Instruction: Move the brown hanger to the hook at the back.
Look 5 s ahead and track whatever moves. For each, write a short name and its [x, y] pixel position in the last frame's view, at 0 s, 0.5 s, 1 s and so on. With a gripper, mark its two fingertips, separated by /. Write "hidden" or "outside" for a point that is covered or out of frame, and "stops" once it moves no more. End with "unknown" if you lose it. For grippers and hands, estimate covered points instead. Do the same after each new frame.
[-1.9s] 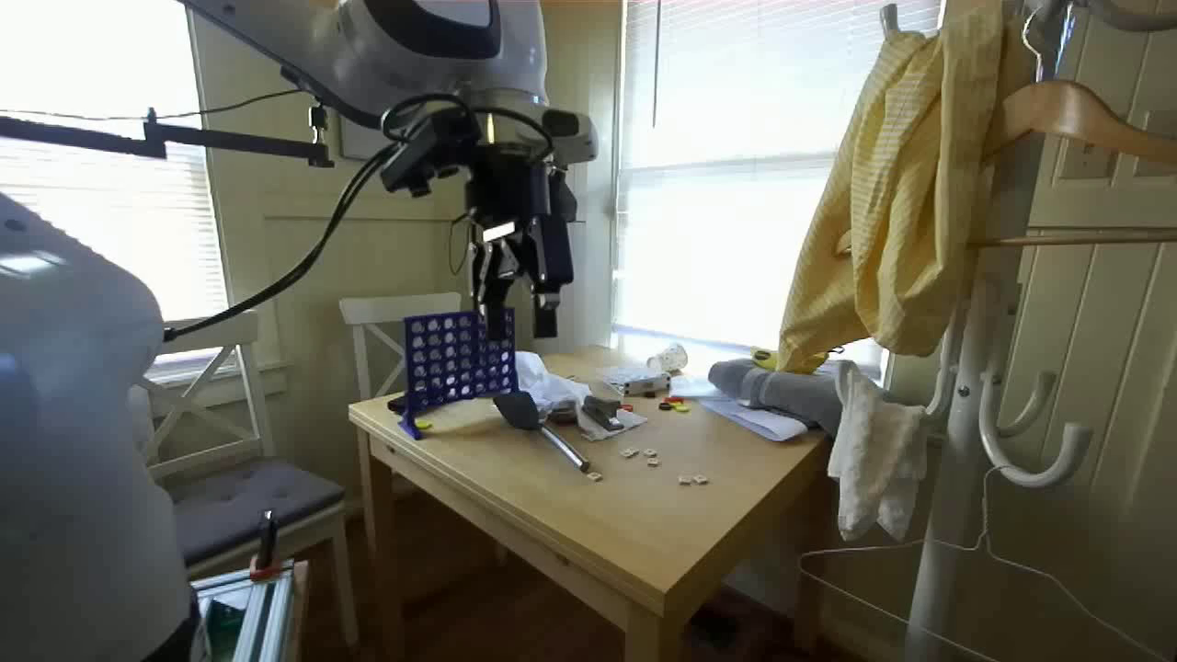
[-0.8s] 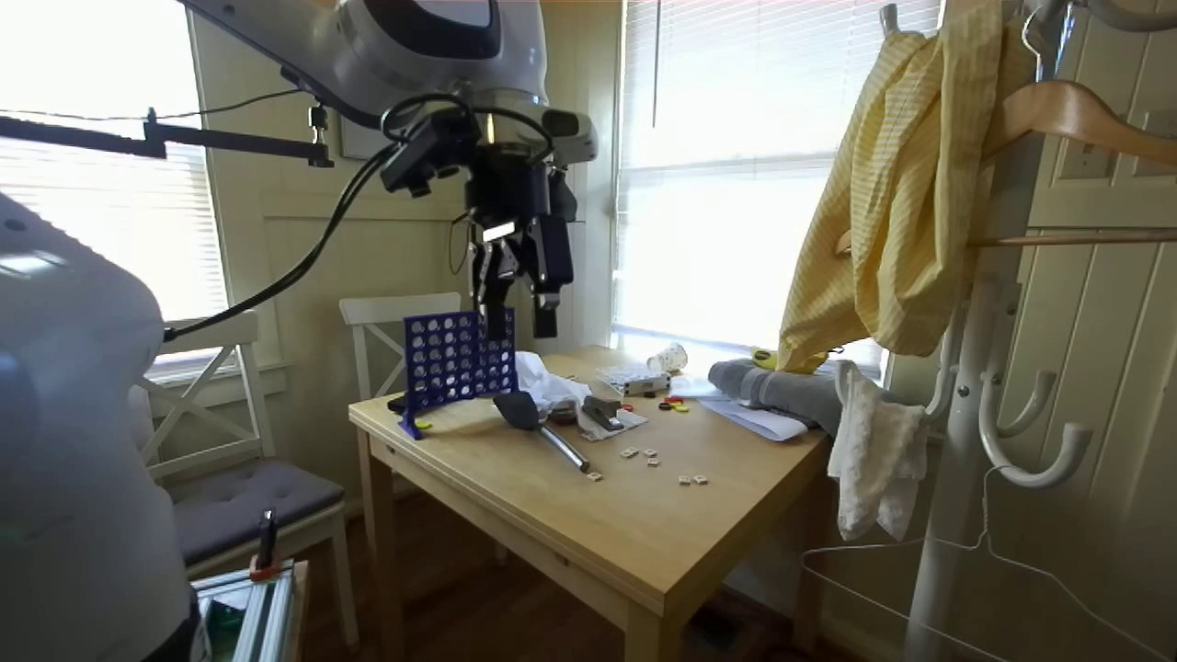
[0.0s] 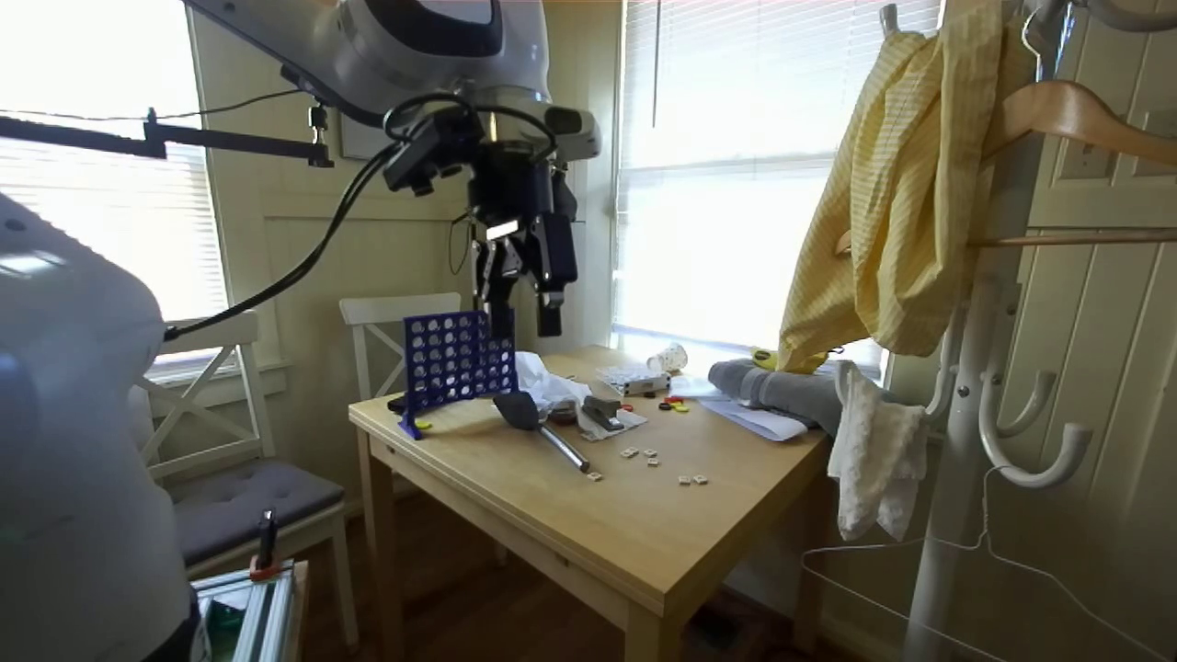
gripper: [551, 335]/[507, 338] [601, 289]/[535, 300] [647, 236]/[564, 251] [623, 272]/[543, 276] [712, 203]/[620, 221] [898, 19]/[761, 84] outside/[882, 6] outside/[885, 4] outside outside outside

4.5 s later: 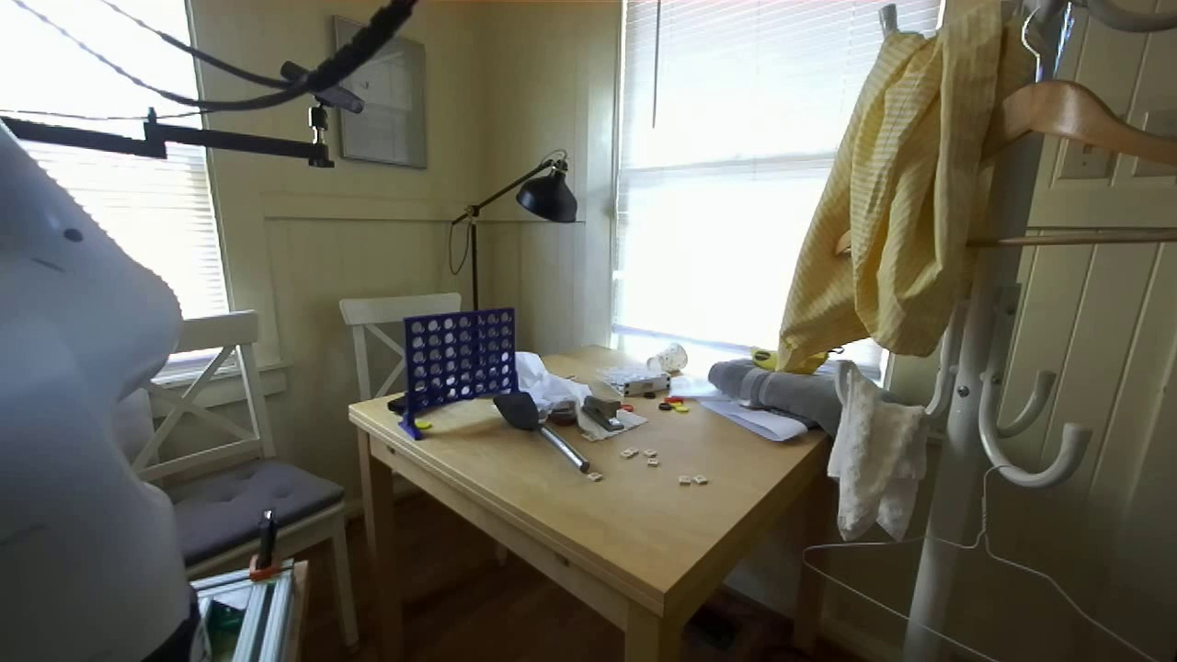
gripper: outside outside outside outside outside outside outside outside outside outside/[1147, 156] outside/[1156, 184]

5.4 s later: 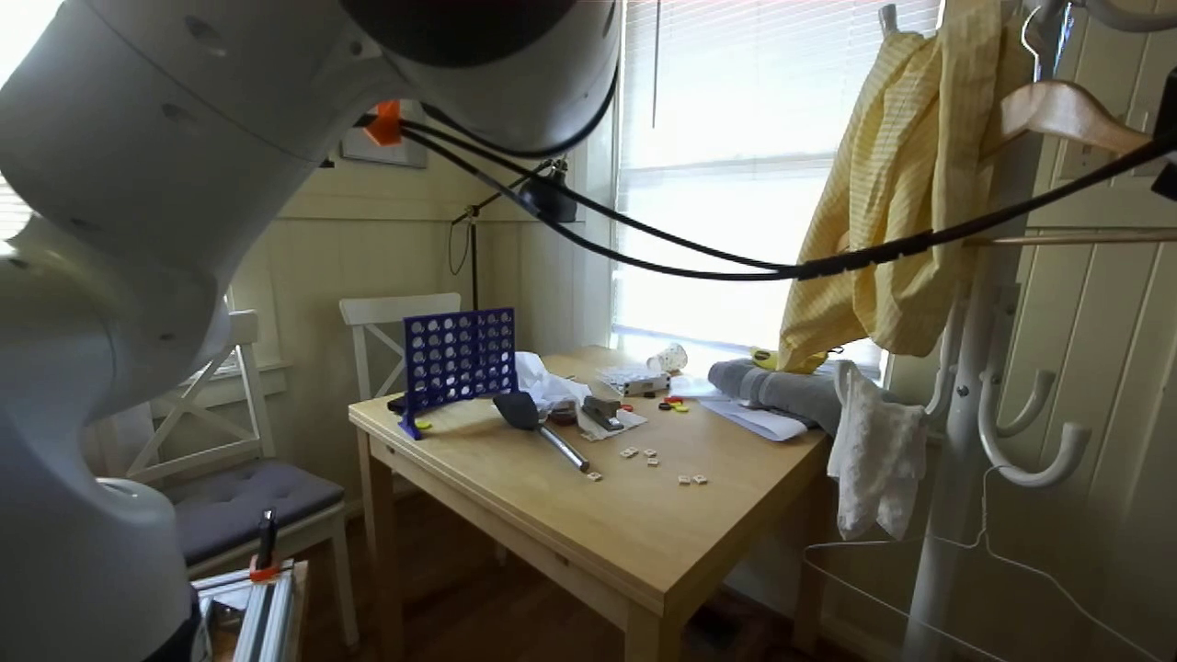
brown wooden hanger: [1056, 162] [1035, 136] [1054, 115] [1082, 121] [1112, 163] [1143, 219] [1173, 276] [1168, 260] [1164, 243] [1159, 224] [1154, 206]
gripper: outside/[1175, 200] outside/[1165, 146] [1155, 107]/[1137, 111] outside outside outside outside outside outside outside outside

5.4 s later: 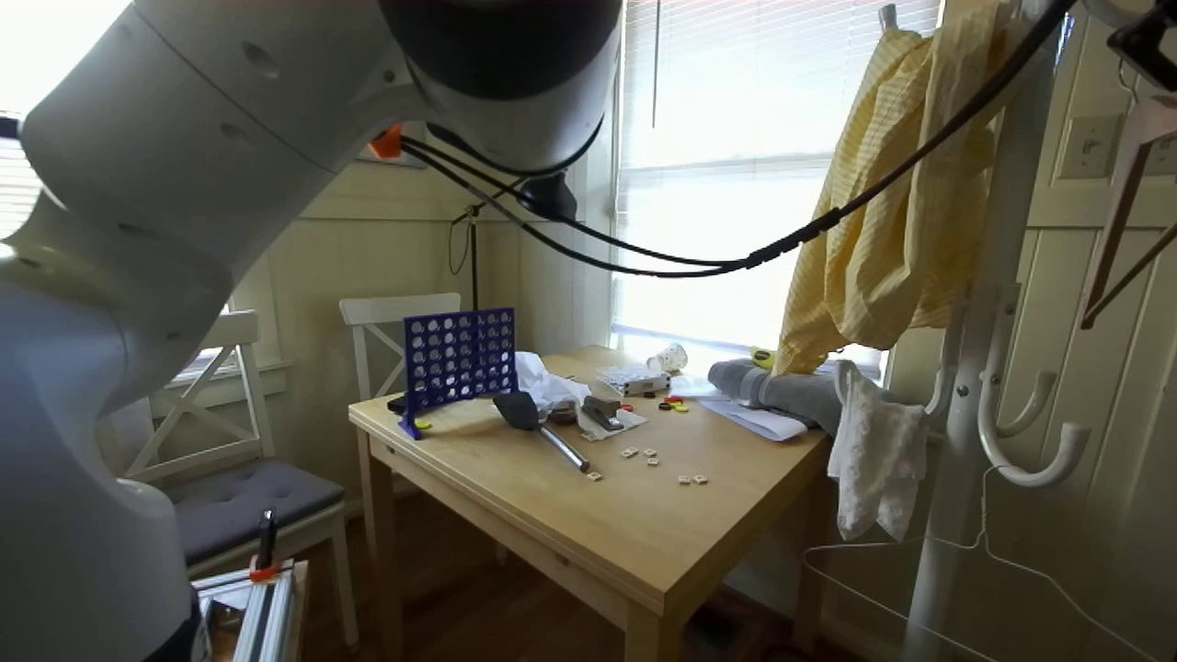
brown wooden hanger: [1149, 191] [1162, 182] [1172, 188] [1174, 191] [1171, 199] hidden hidden hidden [1162, 206] [1146, 176] [1151, 165]

